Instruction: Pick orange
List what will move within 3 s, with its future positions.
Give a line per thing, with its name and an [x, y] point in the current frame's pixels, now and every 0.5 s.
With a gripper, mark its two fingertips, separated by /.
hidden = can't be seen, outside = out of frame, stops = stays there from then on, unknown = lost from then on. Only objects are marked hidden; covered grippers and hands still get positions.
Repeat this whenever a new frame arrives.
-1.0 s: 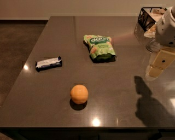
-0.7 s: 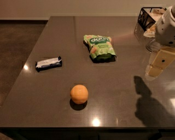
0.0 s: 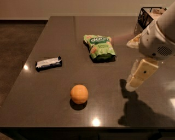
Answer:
orange: [79, 94] [79, 94] [79, 94] [79, 94] [79, 94] [79, 93] [79, 89]
robot gripper: [129, 89]/[127, 45] [105, 100]/[107, 55] [78, 108]/[84, 62] [74, 110]/[78, 65] [74, 111]/[77, 68] [74, 106]/[75, 75] [74, 99]/[75, 79]

